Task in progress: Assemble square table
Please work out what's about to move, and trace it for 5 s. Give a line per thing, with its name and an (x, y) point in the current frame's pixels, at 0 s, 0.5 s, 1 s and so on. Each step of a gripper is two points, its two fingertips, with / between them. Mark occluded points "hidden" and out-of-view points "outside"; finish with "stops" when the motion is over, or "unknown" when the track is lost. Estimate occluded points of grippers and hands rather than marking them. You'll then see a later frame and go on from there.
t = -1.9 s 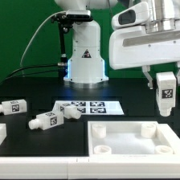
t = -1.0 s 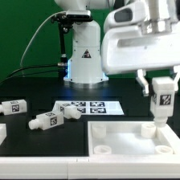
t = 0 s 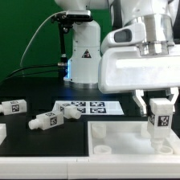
white tagged table leg: (160, 122) (167, 126) (166, 129) (166, 131) (164, 131) (163, 131) (165, 132) (167, 131) (166, 129) stops
gripper: (150, 114)/(165, 113) (158, 120)/(173, 119) (156, 124)/(171, 122) (157, 124)/(171, 123) (149, 126)/(178, 123) (145, 124)/(178, 120) (152, 126)/outside (159, 125)/(176, 125) (167, 123)/outside (169, 124)/outside (155, 123)/outside

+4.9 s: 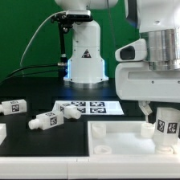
gripper: (156, 123)/outside (153, 121)/outside (163, 120)/(178, 120) (159, 121)/(175, 123) (158, 121)/(168, 125) (150, 120)/(178, 126) (153, 121)/outside (154, 121)/outside (159, 120)/(175, 119) (156, 118)/(168, 121) (153, 117)/(170, 122)

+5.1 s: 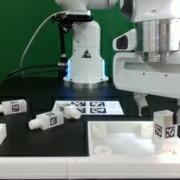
gripper: (151, 117)/(172, 122) (145, 118)/outside (151, 121)/outside (160, 120)/(177, 120) (161, 118)/(175, 122) (164, 118)/(174, 122) (154, 121)/outside (150, 123)/outside (159, 123)/(176, 124) (163, 121)/(172, 125) (158, 120)/(177, 127)

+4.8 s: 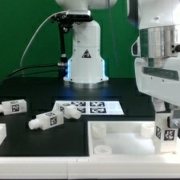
white tagged table leg: (166, 134) (166, 134) (166, 134) (166, 134) (165, 134) (164, 133) (163, 133) (163, 133) (162, 133) (162, 133) (164, 132)
gripper: (164, 121)/(172, 125) (149, 120)/outside (148, 123)/outside (156, 124)/(178, 124) (160, 122)/(175, 125) (162, 122)/(171, 126) (148, 122)/outside (144, 125)/(178, 123) (150, 126)/(171, 124) (152, 125)/(168, 126) (157, 122)/(171, 126)

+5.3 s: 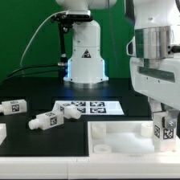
white tagged table leg: (164, 132) (165, 134) (166, 134) (165, 135) (164, 135) (153, 134) (148, 133) stops
white square tabletop: (128, 140) (128, 140) (129, 141) (128, 140) (128, 140) (120, 138) (117, 138) stops
gripper: (159, 122)/(168, 126) (162, 121)/(166, 126) (152, 120)/(178, 128) (148, 122)/outside (154, 123)/(178, 125) (146, 122)/(162, 125) (138, 121)/(153, 125) (131, 113)/(164, 121) (134, 104)/(168, 111) (106, 99)/(141, 103) (94, 100)/(129, 102)

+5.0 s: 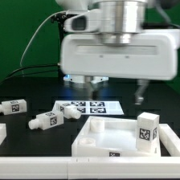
white tagged table leg: (48, 120) (48, 120) (48, 120) (48, 120) (48, 120) (52, 119) (75, 110) (96, 104) (113, 101) (122, 101) (131, 102)
gripper: (94, 100)/(129, 102) (65, 94)/(94, 97) (40, 103)/(63, 107) (36, 107)/(57, 112) (35, 113)/(51, 119) (45, 117)/(54, 121) (77, 104)/(87, 106) (80, 105)/(91, 105) (102, 101)/(111, 100) (121, 102)/(127, 100) (127, 103)/(128, 101)

